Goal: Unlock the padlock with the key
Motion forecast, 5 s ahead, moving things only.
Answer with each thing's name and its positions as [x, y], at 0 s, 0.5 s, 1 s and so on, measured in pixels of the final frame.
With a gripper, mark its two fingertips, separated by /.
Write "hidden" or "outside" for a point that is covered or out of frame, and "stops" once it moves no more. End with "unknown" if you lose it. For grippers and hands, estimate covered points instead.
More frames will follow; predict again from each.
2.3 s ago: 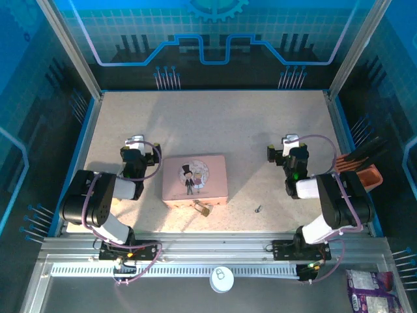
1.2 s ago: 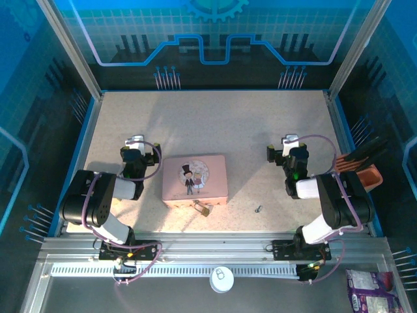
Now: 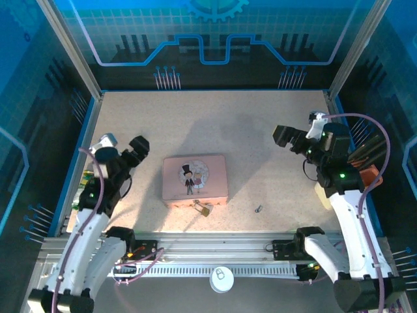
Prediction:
small metal key: [259, 209] hidden hidden hidden hidden hidden hidden hidden hidden hidden [231, 166]
robot's left gripper: [123, 151]/[141, 138] [171, 164]/[193, 161] [174, 160]/[196, 159] [175, 158]/[197, 157] [175, 159]/[197, 157] [175, 158]/[197, 156] [175, 158]/[198, 156] [176, 158]/[198, 156] [178, 158]/[200, 156] [191, 157]/[210, 153] [212, 156]/[224, 152]
robot's right gripper: [281, 126]/[302, 131] [261, 169]/[283, 174] [257, 202]/[273, 207] [256, 207]/[267, 212] [256, 206]/[264, 209] [257, 208]/[263, 210] [259, 208]/[263, 210] [256, 204]/[256, 204] [255, 198]/[256, 198] [249, 178]/[250, 178] [235, 166]/[235, 166]

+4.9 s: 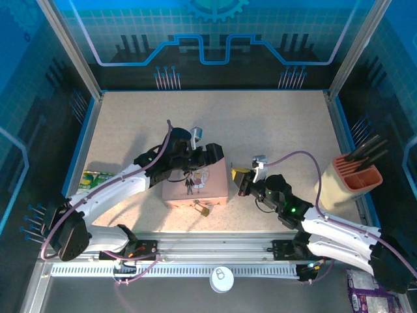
small metal key: [232, 167] [227, 164] [233, 160] [227, 153] [224, 156] [224, 157] [224, 155] [224, 152] [226, 156] [228, 161] [229, 161]
robot's left gripper: [209, 156]/[223, 152] [217, 157]/[228, 153] [206, 157]/[218, 157] [214, 155]/[222, 168] [222, 152]/[226, 161] [223, 154]/[225, 158] [225, 156]/[225, 156] [222, 147]/[222, 147] [223, 150]/[223, 151] [226, 158]/[226, 158] [227, 156]/[227, 156]
robot's right gripper: [237, 167]/[237, 167] [232, 163]/[232, 163] [239, 156]/[239, 156] [232, 146]/[232, 147] [228, 150]/[229, 150] [228, 150]/[228, 150] [230, 150]/[230, 150] [242, 146]/[248, 149] [235, 154]/[239, 158] [231, 156]/[233, 160] [231, 157]/[233, 161]

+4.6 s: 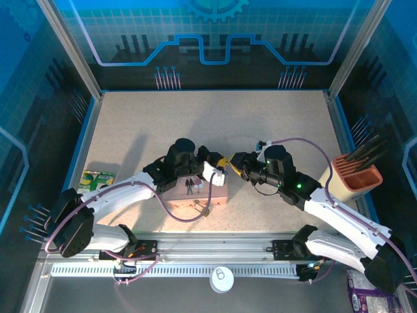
small metal key: [228, 162] [229, 161] [229, 161] [227, 156] [226, 152] [225, 150] [225, 149] [226, 144] [227, 144] [228, 146] [231, 149]
robot's left gripper: [226, 158]/[226, 158] [227, 156]/[227, 156] [228, 157]/[228, 157] [219, 142]/[223, 151] [212, 131]/[220, 136] [223, 141]/[227, 143] [226, 144]/[226, 144] [223, 134]/[223, 134] [227, 137]/[227, 137] [229, 140]/[229, 140] [229, 140]/[230, 140]
robot's right gripper: [231, 156]/[233, 160] [231, 157]/[233, 161] [233, 158]/[233, 159] [242, 154]/[242, 154] [233, 151]/[233, 151] [232, 148]/[232, 148] [231, 149]/[231, 149] [237, 144]/[241, 144] [232, 145]/[234, 143] stops

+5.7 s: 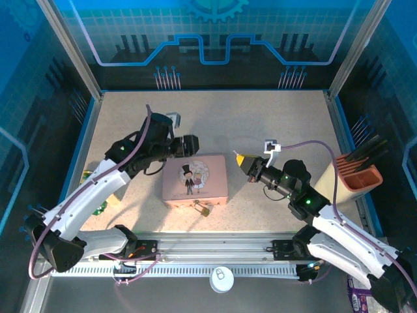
pink tin box: [195, 181] [195, 181] [195, 181] [210, 158] [220, 142] stops
brass padlock: [202, 209] [202, 209] [202, 209] [210, 189] [220, 170] [220, 168] [220, 168] [220, 168] hidden hidden hidden
small metal key: [236, 154] [240, 159] [240, 159] [243, 161] [247, 164] [248, 166] [249, 169] [249, 171] stops
robot's left gripper: [176, 141]/[195, 142] [159, 193]/[184, 200] [163, 196]/[186, 203] [184, 173]/[203, 179] [191, 152]/[210, 156] [193, 167]/[211, 171] [209, 171]/[223, 172] [216, 166]/[228, 166] [219, 165]/[229, 165] [221, 165]/[227, 165] [224, 165]/[227, 165]
robot's right gripper: [242, 153]/[242, 153] [245, 158]/[246, 158] [245, 159]/[246, 159] [248, 162]/[249, 162] [252, 163]/[252, 164] [252, 165]/[252, 165] [253, 169]/[253, 169] [253, 172]/[254, 172] stops

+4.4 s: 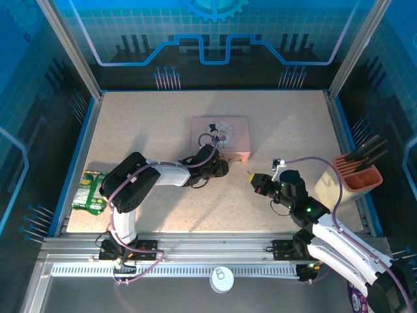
brass padlock: hidden hidden hidden [223, 171] [225, 167] [226, 164] stops
small metal key: [250, 173] [250, 173] [248, 175] [245, 178] [240, 179] [237, 176] [235, 174] [234, 173] stops
robot's left gripper: [220, 165]/[227, 165] [224, 165]/[227, 165] [223, 167]/[225, 167] [226, 168]/[227, 167] [229, 163]/[230, 162] [230, 159]/[231, 159] stops
robot's right gripper: [254, 173]/[254, 173] [254, 173]/[254, 173] [252, 176]/[252, 176] [248, 179]/[248, 179] [243, 178]/[243, 179] [240, 176]/[240, 177] [235, 173]/[235, 173] stops

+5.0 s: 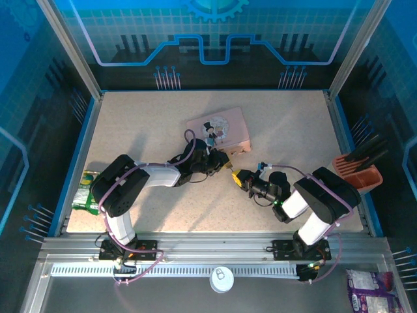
pink tin box: [218, 133] [218, 133] [219, 134] [219, 134] [220, 135] [221, 137] [221, 142] [220, 146] stops
brass padlock: [225, 162] [225, 162] [226, 162] [227, 163] [227, 163] [228, 165] [226, 170] [223, 174] [222, 174] stops
small metal key: [232, 171] [232, 170] [232, 170] [232, 170] [232, 170] [232, 171] [230, 176] [227, 181] [226, 181] stops
robot's left gripper: [230, 158]/[231, 157] [230, 158]/[231, 157] [230, 159]/[231, 158] [231, 159]/[232, 158] [231, 160]/[232, 159] [232, 162]/[233, 161] [229, 167]/[231, 166] [225, 170]/[226, 169] stops
robot's right gripper: [236, 171]/[236, 171] [235, 170]/[235, 170] [235, 170]/[235, 170] [235, 170]/[235, 170] [235, 170]/[235, 170] [235, 170]/[235, 170] [233, 173]/[233, 177] [236, 172]/[236, 177] [234, 163]/[236, 167] [236, 175]/[242, 174] [231, 183]/[237, 179]

